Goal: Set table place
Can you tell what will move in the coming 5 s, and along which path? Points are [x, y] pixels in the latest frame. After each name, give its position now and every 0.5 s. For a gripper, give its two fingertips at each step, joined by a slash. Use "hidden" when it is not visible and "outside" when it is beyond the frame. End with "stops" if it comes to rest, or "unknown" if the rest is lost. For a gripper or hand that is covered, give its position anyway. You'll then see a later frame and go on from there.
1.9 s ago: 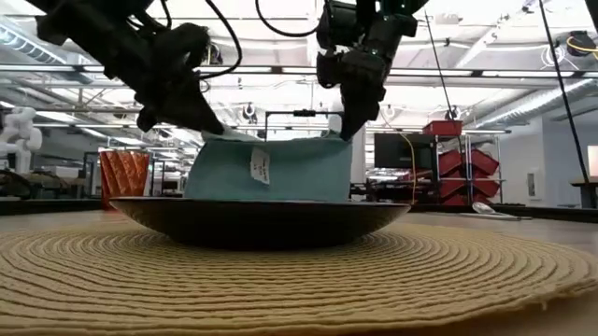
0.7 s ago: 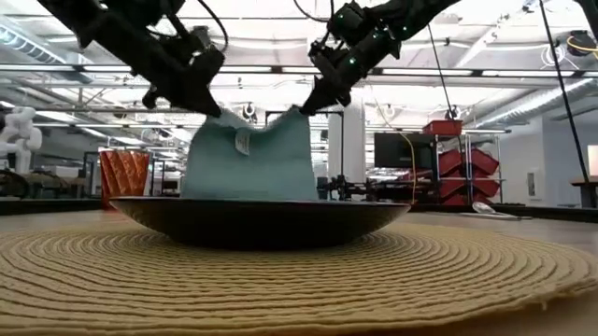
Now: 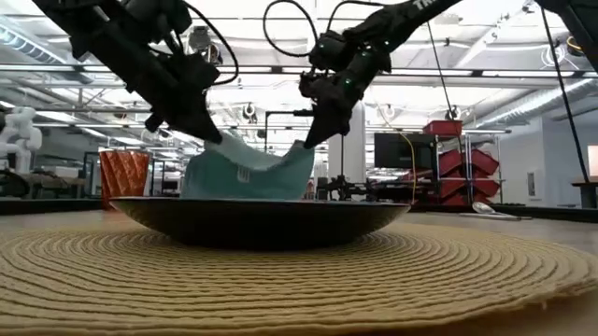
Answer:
light teal cloth napkin: [248, 179] [258, 180] [268, 185] [265, 186] [262, 186] [264, 186] [262, 197] [263, 203] stops
left gripper: [220, 143]/[222, 139] [221, 136]/[224, 133] [219, 151]/[221, 147] [208, 155]/[211, 150] [203, 150]/[206, 146] [204, 152]/[207, 147] [197, 161]/[206, 150] [201, 161]/[212, 150] [196, 178]/[208, 174] [189, 196]/[203, 192] [185, 207]/[200, 203]
right gripper: [304, 146]/[307, 148] [327, 154]/[331, 157] [341, 148]/[346, 151] [337, 152]/[342, 155] [338, 158]/[342, 160] [343, 161]/[347, 163] [349, 161]/[356, 169] [349, 161]/[352, 165] [320, 174]/[324, 178] [311, 177]/[314, 181] [305, 185]/[308, 189]

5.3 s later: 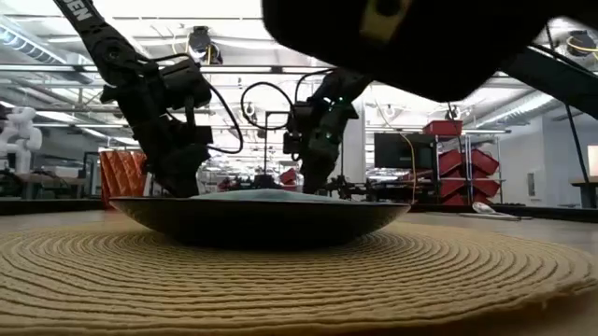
light teal cloth napkin: [263, 204] [263, 204] [263, 204] [263, 204] [263, 203] [263, 203] [263, 203] [262, 203] [262, 202] [284, 178] [294, 143]
left gripper: [185, 207]/[200, 203] [185, 207]/[200, 203] [185, 207]/[200, 203] [190, 207]/[198, 205] [203, 197]/[207, 195] [209, 190]/[213, 188] [208, 191]/[212, 188] [206, 191]/[209, 189] [207, 190]/[211, 187] [232, 144]/[236, 141] [245, 81]/[249, 78]
right gripper: [304, 194]/[308, 199] [299, 198]/[305, 203] [301, 203]/[309, 207] [303, 205]/[308, 208] [298, 186]/[301, 188] [297, 181]/[300, 183] [302, 194]/[306, 197] [309, 206]/[315, 209] [314, 203]/[318, 205] [322, 144]/[326, 146] [337, 88]/[341, 90]

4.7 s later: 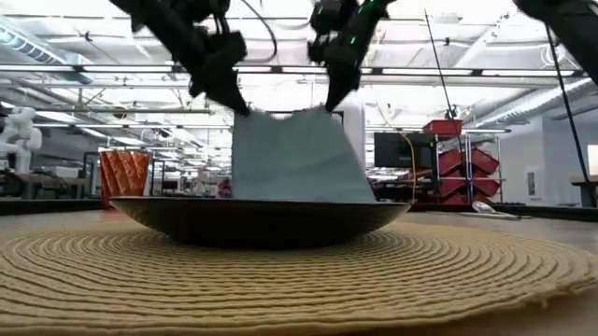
light teal cloth napkin: [298, 163] [291, 130] [293, 132] [293, 154] [307, 163] [310, 178] [312, 188] [313, 191] [313, 200] [313, 210] [313, 210]
left gripper: [246, 116]/[249, 113] [245, 58]/[249, 55] [235, 68]/[238, 65] [244, 99]/[248, 96] [249, 111]/[252, 108] [249, 146]/[252, 143] [250, 169]/[253, 166] [250, 173]/[254, 171] [247, 180]/[251, 177] [256, 178]/[260, 175] [267, 175]/[272, 171]
right gripper: [326, 109]/[330, 112] [345, 74]/[349, 76] [338, 76]/[342, 78] [341, 99]/[345, 101] [374, 121]/[378, 123] [370, 148]/[374, 149] [366, 164]/[371, 166] [364, 169]/[368, 172] [361, 174]/[366, 177] [377, 169]/[383, 173] [406, 163]/[413, 167]

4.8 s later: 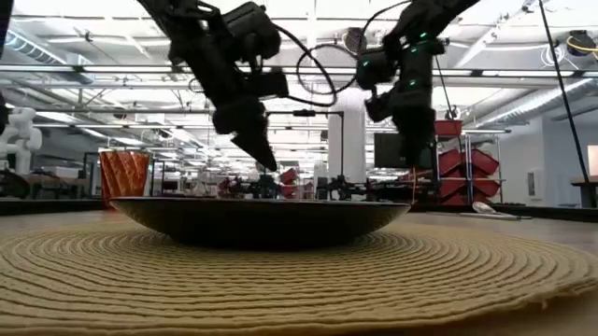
light teal cloth napkin: [313, 210] [313, 210] [313, 210] [313, 210] [313, 210] [313, 210] [313, 210] [313, 210] [252, 195] [130, 180] [52, 187]
left gripper: [272, 172]/[277, 168] [259, 180]/[266, 176] [245, 188]/[256, 184] [236, 195]/[249, 191] [232, 202]/[249, 198] [228, 209]/[249, 205] [226, 214]/[247, 211] [233, 214]/[237, 213] [190, 175]/[195, 173] [77, 146]/[82, 143] outside
right gripper: [405, 162]/[411, 167] [409, 163]/[416, 168] [413, 164]/[421, 169] [415, 164]/[423, 170] [414, 164]/[422, 169] [412, 163]/[420, 169] [411, 163]/[419, 169] [411, 163]/[419, 169] [411, 163]/[419, 169] [420, 159]/[426, 165] [443, 155]/[449, 160]

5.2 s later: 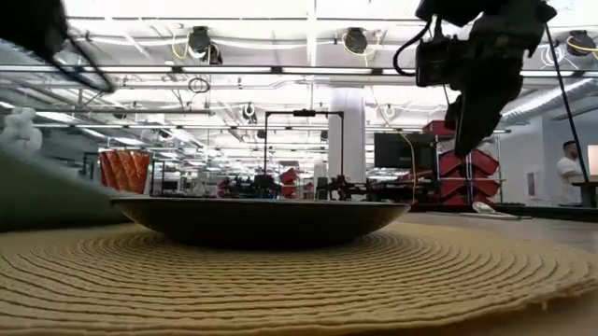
light teal cloth napkin: [37, 194] [39, 206] [40, 215] stops
right gripper: [455, 153]/[462, 158] [457, 148]/[464, 151] [458, 145]/[465, 147] [459, 145]/[466, 148] [458, 145]/[465, 148] [455, 142]/[461, 146] [452, 139]/[458, 143] stops

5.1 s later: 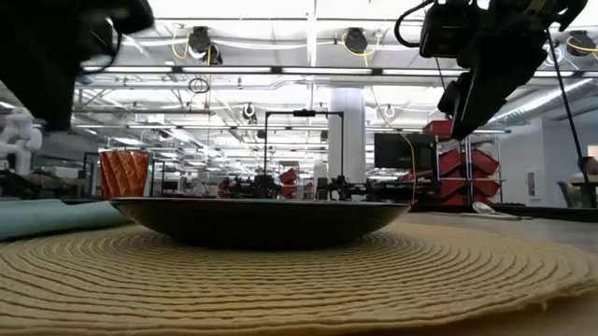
silver fork: hidden [65, 189] [62, 190] [59, 193] [61, 201] stops
left gripper: [53, 131]/[66, 130] [30, 179]/[43, 176] [22, 198]/[35, 196] [44, 185]/[57, 183] [95, 151]/[109, 147] [185, 115]/[195, 111] [261, 88]/[266, 84] [243, 97]/[248, 94] [225, 107]/[230, 105] [211, 115]/[216, 113] [214, 116]/[219, 114]
right gripper: [452, 137]/[459, 141] [470, 132]/[477, 136] [477, 130]/[485, 133] [475, 128]/[484, 132] [470, 125]/[478, 129] [407, 92]/[416, 99] [352, 70]/[362, 80] [384, 120]/[395, 127] [416, 170]/[428, 175] [446, 211]/[460, 213] [466, 213]/[472, 214]

